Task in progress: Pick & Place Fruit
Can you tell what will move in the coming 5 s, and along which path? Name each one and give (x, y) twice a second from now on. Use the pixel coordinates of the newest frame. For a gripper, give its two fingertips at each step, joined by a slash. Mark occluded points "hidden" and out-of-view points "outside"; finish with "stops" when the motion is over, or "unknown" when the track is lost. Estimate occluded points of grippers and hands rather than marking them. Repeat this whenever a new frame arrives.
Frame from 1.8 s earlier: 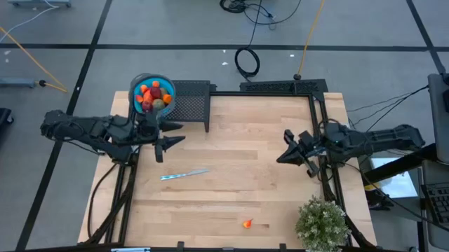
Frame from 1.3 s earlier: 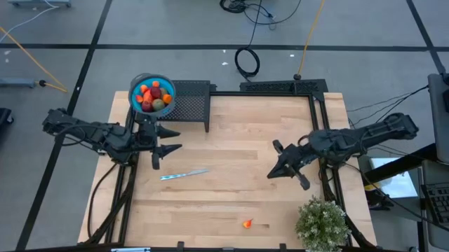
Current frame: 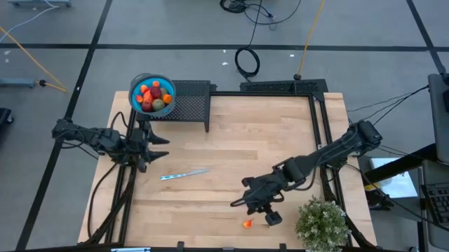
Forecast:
small orange toy pear: (247, 224) (247, 224) (247, 224) (247, 224) (247, 224) (247, 224) hidden hidden hidden hidden (224, 188)
robot's left gripper: (171, 143)/(169, 153) (171, 147)/(169, 157) (171, 147)/(169, 157) (170, 153)/(167, 163) (176, 160)/(173, 170) stops
robot's right gripper: (249, 215)/(249, 215) (250, 220)/(250, 220) (249, 221)/(249, 221) (246, 220)/(244, 218) (248, 227)/(243, 221) (248, 229)/(243, 222) (251, 231)/(246, 224) (251, 230)/(245, 223) (250, 231)/(244, 224) (249, 228)/(245, 223) (233, 210)/(229, 204)

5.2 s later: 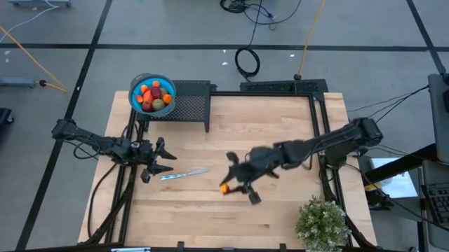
small orange toy pear: (224, 188) (218, 157) (215, 133) (217, 122) (227, 123) (240, 132) (246, 141) (238, 139) (228, 139) (222, 145) (220, 147)
robot's left gripper: (177, 160)/(173, 170) (176, 159)/(172, 169) (171, 154)/(166, 164) (167, 150)/(161, 160) (170, 141)/(165, 148) (168, 132)/(165, 140) (174, 131)/(173, 140) (192, 136)/(192, 144) (207, 140)/(208, 148) (215, 141)/(218, 148) (216, 142)/(219, 149)
robot's right gripper: (225, 196)/(221, 189) (215, 162)/(213, 154) (213, 133)/(212, 125) (213, 123)/(213, 116) (223, 119)/(221, 118) (242, 133)/(239, 136) (245, 139)/(241, 141) (238, 139)/(233, 137) (229, 142)/(225, 135) (220, 149)/(218, 142) (218, 151)/(217, 144)

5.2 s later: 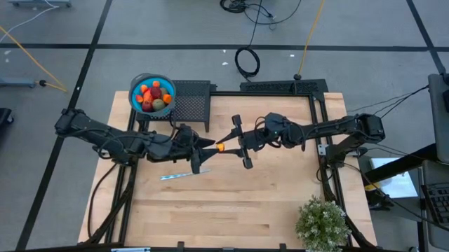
small orange toy pear: (220, 147) (220, 146) (220, 146) (220, 146) (220, 146) (215, 145) (202, 130) (188, 115) (177, 103) (166, 91) (162, 87)
robot's left gripper: (216, 142)/(219, 149) (222, 141)/(225, 148) (224, 140)/(227, 147) (225, 142)/(226, 145) (224, 142)/(225, 146) (221, 145)/(222, 148) (208, 129)/(210, 133) (195, 113)/(197, 117) (176, 94)/(180, 98) (160, 86)/(165, 88) (162, 87)/(167, 89)
robot's right gripper: (218, 151)/(217, 144) (218, 152)/(217, 144) (218, 152)/(216, 144) (218, 152)/(216, 145) (219, 153)/(216, 141) (228, 142)/(228, 131) (241, 139)/(241, 136) (259, 128)/(259, 128) (274, 127)/(274, 127) (277, 128)/(277, 128) (283, 129)/(283, 129)

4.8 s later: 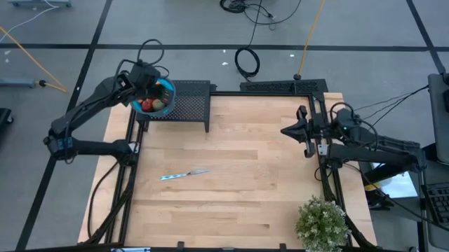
robot's left gripper: (161, 86)/(166, 88) (161, 85)/(165, 87) (162, 84)/(167, 85) (164, 85)/(169, 87) (162, 85)/(171, 88) (173, 86)/(179, 90) (185, 119)/(186, 124) (192, 149)/(192, 154) (185, 169)/(185, 175) (178, 173)/(180, 182) (173, 174)/(175, 185)

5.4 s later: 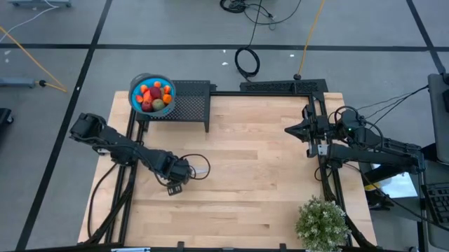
knife with blue patterned handle: (184, 174) (184, 174) (185, 175) (186, 175) (201, 178) (215, 182) (227, 159) (233, 134) (214, 105) (203, 92) (196, 90)
robot's left gripper: (172, 172)/(175, 182) (174, 169)/(177, 180) (177, 174)/(178, 179) (178, 178)/(178, 179) (184, 180)/(184, 181) (203, 187)/(203, 189) (221, 175)/(221, 176) (229, 142)/(230, 143) (213, 113)/(214, 113) (203, 99)/(204, 99) (197, 97)/(198, 97)

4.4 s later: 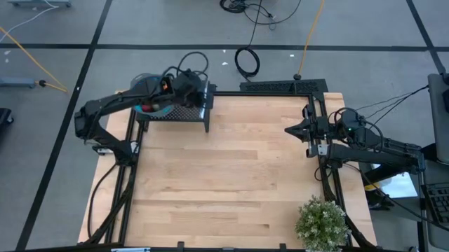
knife with blue patterned handle: (204, 93) (196, 90) (194, 93) (194, 95) stops
robot's left gripper: (205, 100)/(206, 100) (197, 97)/(198, 97) (195, 100)/(196, 100) (194, 103)/(195, 103) (192, 102)/(193, 102) (190, 105)/(191, 105) (190, 105)/(193, 105) (189, 104)/(195, 104) (189, 97)/(195, 97) (195, 91)/(196, 92) (209, 98)/(209, 98)

